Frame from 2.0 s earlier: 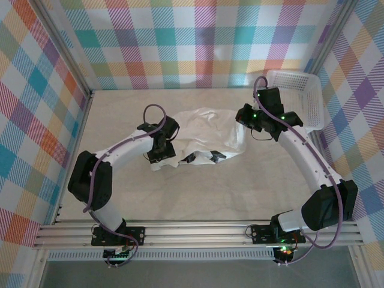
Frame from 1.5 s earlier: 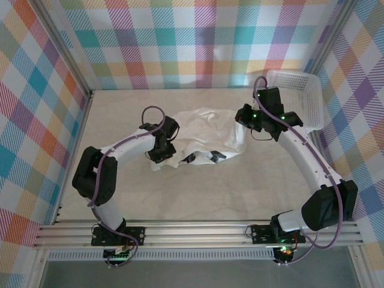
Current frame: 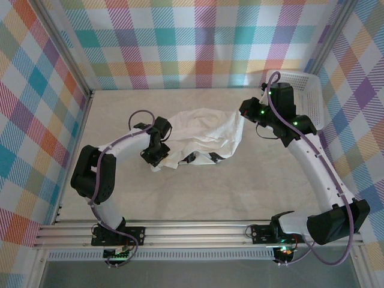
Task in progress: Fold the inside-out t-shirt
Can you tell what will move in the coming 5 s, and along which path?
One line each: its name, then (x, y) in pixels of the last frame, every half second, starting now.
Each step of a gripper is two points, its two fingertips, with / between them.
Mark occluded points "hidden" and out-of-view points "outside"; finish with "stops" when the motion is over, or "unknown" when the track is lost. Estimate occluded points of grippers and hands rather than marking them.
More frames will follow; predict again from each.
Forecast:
white t-shirt: (200, 136) (200, 136) (197, 118) (194, 98) (200, 118) (204, 135) (208, 153) stops
robot's left gripper: (157, 163)/(161, 159) (159, 168)/(160, 167) (158, 137)/(158, 137) (68, 63)/(68, 63) (86, 70)/(86, 70) (135, 128)/(136, 128) (141, 127)/(141, 127) (136, 127)/(140, 123) (139, 136)/(144, 132) stops
robot's right gripper: (241, 107)/(242, 107) (241, 107)/(241, 107) (243, 103)/(243, 103) (318, 38)/(319, 38) (317, 30)/(317, 30) (254, 84)/(254, 84) (245, 90)/(245, 90) (241, 86)/(241, 86) stops

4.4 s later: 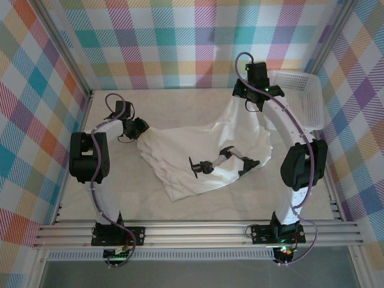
white t-shirt: (208, 152) (208, 152) (208, 152) (205, 144) (199, 130) (194, 116) (200, 112) (206, 107) (192, 60) (192, 102) (198, 131)
robot's left gripper: (142, 132)/(146, 128) (140, 137)/(145, 133) (144, 134)/(146, 133) (143, 134)/(146, 132) (145, 132)/(145, 132) (117, 73)/(118, 73) (38, 72)/(38, 72) (76, 46)/(76, 46) (81, 19)/(81, 19) (125, 116)/(125, 116) (128, 162)/(131, 159)
robot's right gripper: (240, 87)/(240, 87) (240, 87)/(240, 87) (239, 87)/(240, 87) (239, 87)/(239, 87) (239, 88)/(239, 88) (253, 51)/(253, 51) (356, 10)/(356, 10) outside outside (252, 96)/(252, 96) (270, 159)/(271, 160)

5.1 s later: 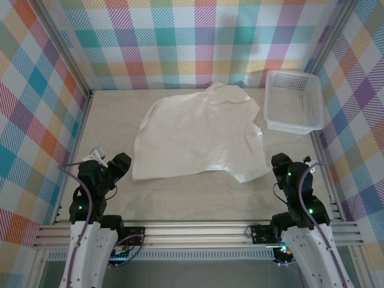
white t-shirt: (199, 134) (200, 137) (201, 139) (202, 150) (204, 159) (205, 163) stops
robot's left gripper: (122, 161)/(128, 155) (146, 106)/(158, 99) (147, 106)/(158, 102) (149, 121)/(149, 121) (148, 145)/(158, 143) (148, 128)/(155, 126) (154, 132)/(154, 132) (154, 155)/(157, 153) (156, 155)/(159, 153) (145, 142)/(145, 142) (151, 134)/(154, 131)
robot's right gripper: (277, 155)/(279, 161) (232, 93)/(241, 97) (223, 133)/(230, 136) (232, 156)/(238, 159) (215, 126)/(224, 128) (179, 123)/(189, 125) (169, 129)/(178, 131) (175, 139)/(187, 141) (173, 145)/(176, 145) (181, 142)/(181, 142) (180, 133)/(180, 133)

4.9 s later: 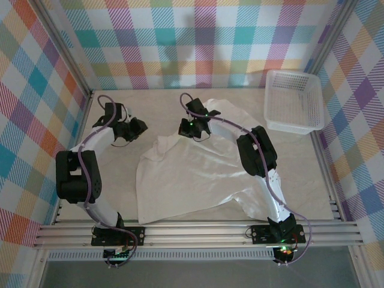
robot's left gripper: (145, 131)/(147, 129) (154, 147)/(169, 144) (149, 141)/(153, 141) (140, 137)/(151, 134) (153, 141)/(164, 145) (131, 137)/(135, 138) (146, 137)/(157, 134) (153, 139)/(153, 139) (138, 117)/(139, 117) (143, 117)/(143, 117) (119, 115)/(122, 108)
robot's right gripper: (180, 134)/(181, 134) (180, 134)/(180, 134) (182, 132)/(182, 132) (188, 133)/(188, 133) (188, 133)/(188, 133) (194, 134)/(194, 134) (194, 133)/(195, 133) (194, 133)/(194, 133) (193, 131)/(193, 131) (190, 116)/(191, 116) (208, 103)/(216, 108)

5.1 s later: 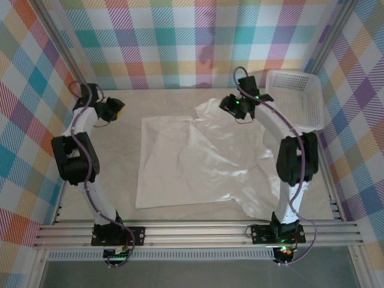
white t-shirt: (205, 157) (204, 156) (200, 153) (192, 148) (186, 144) (187, 144) (190, 145) (190, 145) (190, 144) (191, 141) (192, 139)
robot's left gripper: (122, 112)/(125, 107) (157, 133)/(157, 133) (133, 120)/(133, 120) (115, 120)/(116, 119) (117, 126)/(124, 117) (118, 166)/(127, 158) (118, 201)/(126, 191) (122, 200)/(127, 194) (120, 197)/(120, 197) (111, 185)/(111, 185) (114, 160)/(115, 160)
robot's right gripper: (222, 107)/(229, 111) (237, 132)/(237, 133) (226, 125)/(226, 125) (220, 109)/(221, 110) (246, 145)/(253, 150) (247, 158)/(247, 158) (254, 157)/(254, 157) (253, 154)/(254, 154) (253, 156)/(253, 156) (260, 166)/(260, 166) (256, 141)/(256, 141)

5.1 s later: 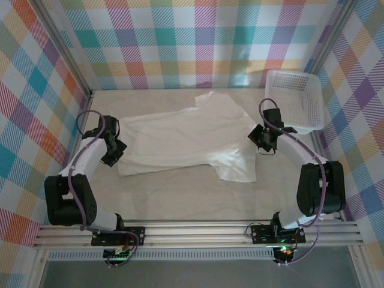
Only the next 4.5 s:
white t-shirt: (193, 139) (193, 137) (193, 137) (191, 135) (190, 134) (189, 142) (187, 158) (186, 165) stops
robot's left gripper: (116, 157)/(116, 157) (117, 160)/(122, 154) (123, 156)/(130, 151) (122, 153)/(129, 148) (134, 149)/(137, 147) (143, 146)/(143, 146) (134, 175)/(136, 174) (128, 138)/(137, 133) (121, 142)/(135, 134) (115, 144)/(129, 132)
robot's right gripper: (255, 139)/(255, 139) (250, 133)/(256, 138) (251, 162)/(259, 168) (232, 126)/(232, 126) (240, 123)/(243, 126) (245, 144)/(247, 145) (244, 168)/(249, 171) (235, 120)/(244, 121) (231, 126)/(235, 126) (229, 126)/(239, 125)

